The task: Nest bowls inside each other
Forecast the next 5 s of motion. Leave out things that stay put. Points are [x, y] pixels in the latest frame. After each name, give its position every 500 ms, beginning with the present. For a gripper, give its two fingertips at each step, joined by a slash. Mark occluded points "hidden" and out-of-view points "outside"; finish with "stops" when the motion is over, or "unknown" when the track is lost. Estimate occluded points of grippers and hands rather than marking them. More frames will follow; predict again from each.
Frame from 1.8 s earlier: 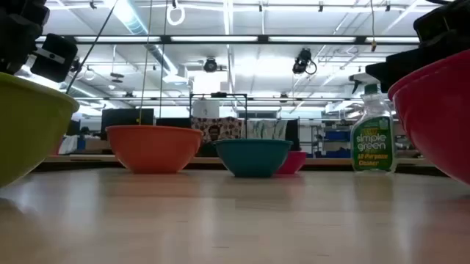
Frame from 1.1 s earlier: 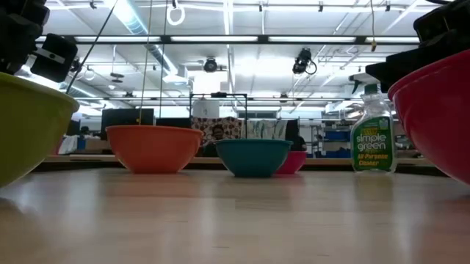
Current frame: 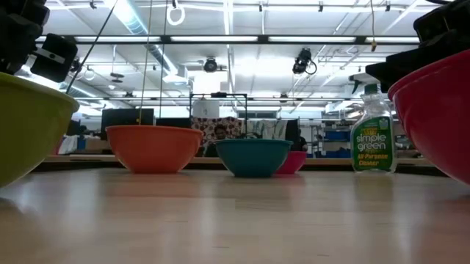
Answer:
robot's left gripper: outside [76, 19]/[51, 4] outside outside outside [123, 28]/[122, 15] [125, 24]/[127, 13] [130, 10]/outside [140, 28]/[141, 16] [129, 61]/[134, 52] [119, 79]/[128, 70]
robot's right gripper: [385, 64]/[367, 71] [381, 62]/[364, 69] outside [381, 9]/[379, 27] [382, 19]/[378, 38] [350, 16]/[351, 34] outside/[315, 11] [273, 4]/[281, 20] [249, 33]/[260, 45] [206, 46]/[218, 57] [198, 61]/[211, 71]

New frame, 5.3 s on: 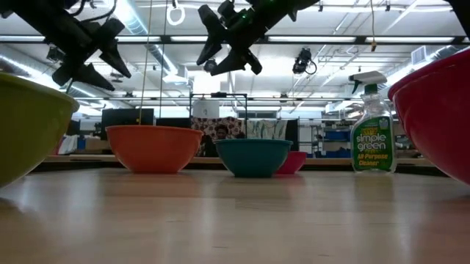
orange bowl: [154, 148] [154, 148] [154, 148] [154, 148] [150, 148] [142, 147] [157, 126] [199, 74] [262, 40] [316, 33] [307, 52]
robot's left gripper: [115, 90]/[130, 79] [107, 113]/[125, 106] [106, 117]/[124, 109] [107, 138]/[124, 133] [107, 152]/[114, 151] [112, 151]/[112, 151] [130, 130]/[130, 130] [178, 91]/[178, 91] [236, 73]/[236, 73] [281, 71]/[281, 70] [262, 87]/[263, 87]
robot's right gripper: [200, 64]/[212, 74] [210, 77]/[222, 84] [215, 76]/[226, 83] [212, 72]/[223, 80] [209, 69]/[220, 77] [208, 68]/[218, 77] [225, 66]/[235, 75] [280, 49]/[290, 57] [343, 46]/[350, 55] [379, 45]/[384, 56] [344, 37]/[350, 48]

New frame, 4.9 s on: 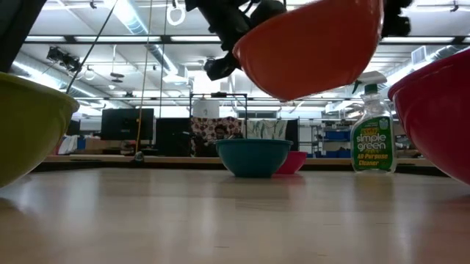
orange bowl: [310, 46] [297, 73] [301, 70] [310, 70] [321, 70] [355, 45] [435, 29] [444, 92] hidden hidden hidden
robot's left gripper: [267, 84]/[267, 84] [256, 92]/[256, 92] [257, 91]/[258, 91] [263, 88]/[265, 86] [262, 88]/[276, 76] [271, 52]/[283, 38] [257, 24]/[265, 5] [246, 34]/[253, 13] stops
robot's right gripper: [355, 38]/[360, 50] [337, 33]/[343, 39] [324, 55]/[330, 58] [329, 72]/[329, 72] [331, 73]/[331, 73] [353, 54]/[353, 54] [442, 28]/[442, 29] [457, 97]/[455, 97] [462, 105]/[454, 106] outside/[454, 94] outside/[464, 82]

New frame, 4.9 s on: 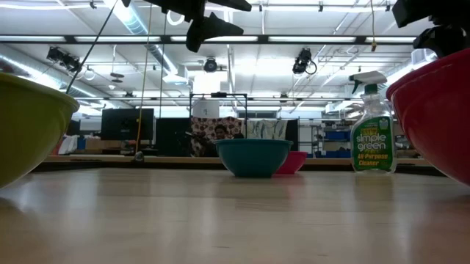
yellow-green bowl: [22, 128] [22, 128] [22, 128] [22, 128] [22, 128] [22, 128] [25, 128] [28, 129] [31, 129] [103, 88] [175, 48]
robot's left gripper: [244, 32]/[252, 11] [238, 29]/[245, 8] [225, 49]/[235, 30] [201, 93]/[211, 74] [41, 75]/[19, 51] [25, 105]/outside [10, 135]/outside [2, 138]/outside [3, 127]/[3, 126] [55, 88]/[55, 88] [146, 56]/[146, 56]
robot's right gripper: outside/[457, 83] outside/[451, 58] [394, 25]/[391, 42] [328, 55]/[336, 70] [322, 58]/[329, 72] [313, 52]/[320, 68] [313, 51]/[321, 68] [313, 51]/[321, 68] [316, 53]/[322, 68] [318, 57]/[325, 72] [328, 58]/[336, 73]

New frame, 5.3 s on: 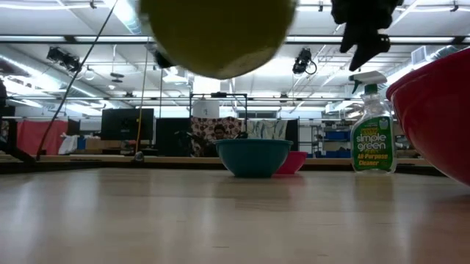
yellow-green bowl: [219, 23] [350, 13] [424, 19] [449, 67] hidden hidden hidden hidden hidden hidden hidden
teal bowl: [253, 157] [253, 157] [253, 157] [253, 157] [253, 157] [253, 157] [253, 157] [253, 157] [251, 157] [246, 158] [261, 133]
robot's left gripper: [206, 55]/[206, 55] [310, 44]/[310, 43] [379, 49]/[380, 47] [410, 73]/[411, 72] [404, 82]/[419, 69] [364, 87]/[382, 71] [246, 121]/[254, 116] [226, 139]/[237, 131] [225, 153]/[234, 149] [225, 160]/[226, 159] [234, 145]/[234, 145]
robot's right gripper: [342, 55]/[350, 71] [352, 43]/[365, 56] [345, 28]/[362, 39] [343, 29]/[360, 40] [342, 28]/[358, 42] [346, 30]/[361, 45] [348, 34]/[363, 48] [341, 39]/[356, 51] [336, 38]/[351, 51] stops

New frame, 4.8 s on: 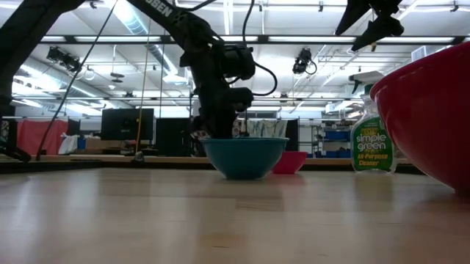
teal bowl: [245, 157] [300, 94] [405, 19] [457, 50] hidden hidden hidden hidden hidden hidden hidden
robot's left gripper: [227, 156]/[227, 156] [275, 100]/[275, 100] [375, 47]/[375, 46] [438, 52]/[441, 50] [414, 81]/[438, 64] [314, 101]/[320, 94] [265, 147]/[277, 142] [268, 155]/[281, 151] [261, 135]/[273, 131] [253, 145]/[266, 140] [255, 161]/[266, 159]
robot's right gripper: [336, 36]/[351, 51] [344, 41]/[357, 55] [346, 24]/[361, 39] [342, 20]/[356, 36] [342, 20]/[356, 38] [350, 22]/[365, 40] [340, 22]/[354, 40] [335, 20]/[348, 39] stops

